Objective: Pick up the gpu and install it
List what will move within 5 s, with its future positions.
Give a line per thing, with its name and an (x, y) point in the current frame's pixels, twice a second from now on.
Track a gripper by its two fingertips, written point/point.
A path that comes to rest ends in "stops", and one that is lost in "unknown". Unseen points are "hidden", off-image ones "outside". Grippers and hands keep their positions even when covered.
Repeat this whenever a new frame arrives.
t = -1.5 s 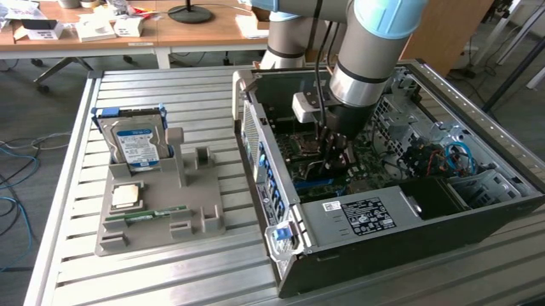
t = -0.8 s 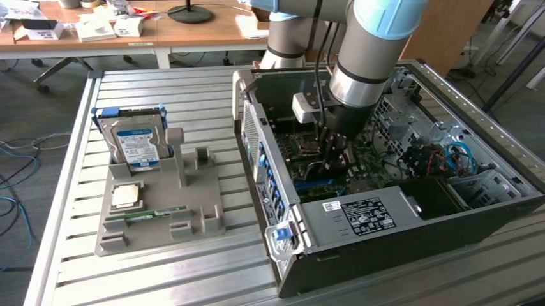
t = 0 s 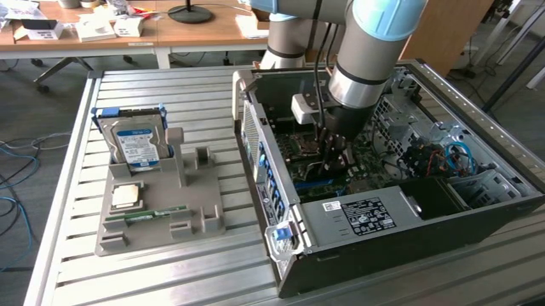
gripper: (321, 165)/(325, 172) (321, 165)/(324, 172) (321, 165)/(324, 172) (321, 165)/(324, 172) (321, 165)/(324, 172) (321, 165)/(324, 172) (320, 163)/(326, 175) (321, 160)/(327, 172) (326, 145)/(332, 157) (327, 140)/(334, 153) (327, 139)/(334, 151)

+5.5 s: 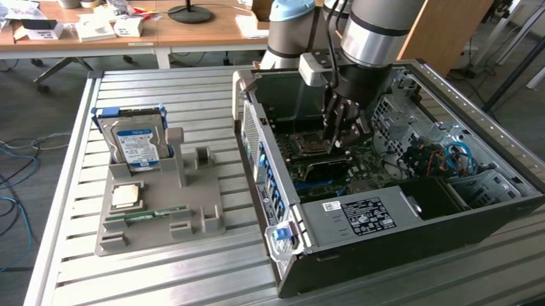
gripper: (328, 139)/(334, 151) (328, 139)/(334, 151) (328, 139)/(334, 151) (329, 142)/(333, 148) (331, 145)/(331, 145) (331, 145)/(331, 145) (331, 145)/(331, 145) (331, 145)/(331, 145) (330, 147)/(330, 147) stops

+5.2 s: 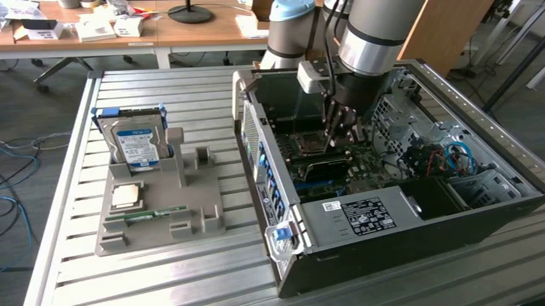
gripper: (329, 149)/(329, 150) (325, 150)/(325, 150) (323, 151)/(323, 152) (322, 153)/(323, 153) (322, 152)/(322, 152) (320, 151)/(320, 151) (320, 154)/(320, 154) stops

